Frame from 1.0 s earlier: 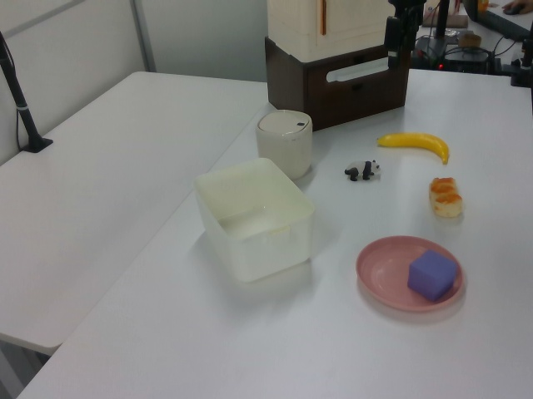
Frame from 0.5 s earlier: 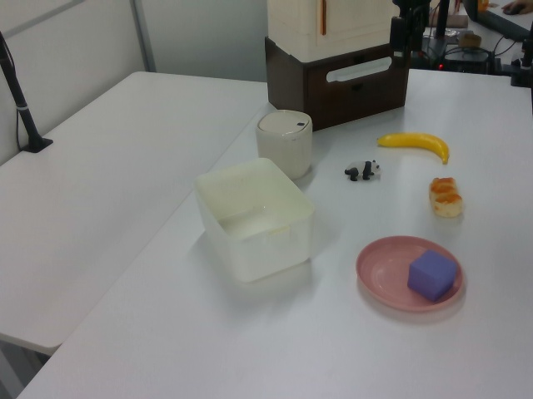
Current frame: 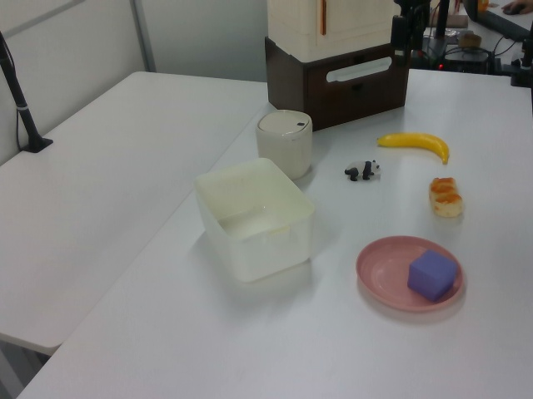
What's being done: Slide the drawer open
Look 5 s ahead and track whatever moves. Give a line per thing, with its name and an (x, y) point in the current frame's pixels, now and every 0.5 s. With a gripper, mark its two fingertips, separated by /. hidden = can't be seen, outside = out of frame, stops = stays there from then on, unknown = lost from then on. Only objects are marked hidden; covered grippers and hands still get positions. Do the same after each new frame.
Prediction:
gripper: (416, 49)/(401, 65) (410, 51)/(408, 66) (398, 57)/(413, 70) (370, 59)/(388, 76) (365, 68)/(382, 89) (366, 66)/(379, 89) (365, 69)/(375, 90) (366, 71)/(370, 79) (362, 75)/(364, 79) (362, 75)/(364, 79) (367, 78)/(369, 82)

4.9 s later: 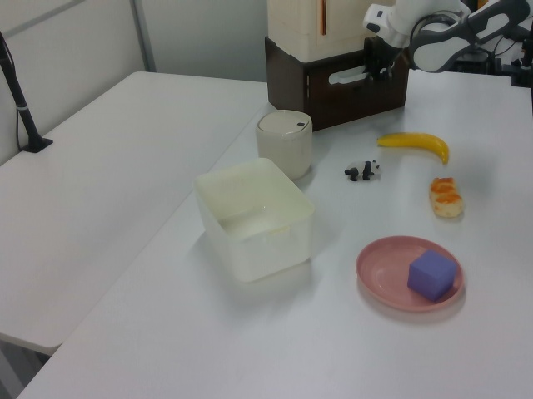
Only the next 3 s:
brown wooden drawer with white handle: (358, 72) (365, 77) (368, 79) stops
gripper: (365, 77)/(367, 81) (377, 84)/(380, 88) (383, 88)/(385, 92) (373, 81)/(387, 103) (371, 82)/(384, 107) (382, 76)/(383, 96) (398, 63)/(384, 79)

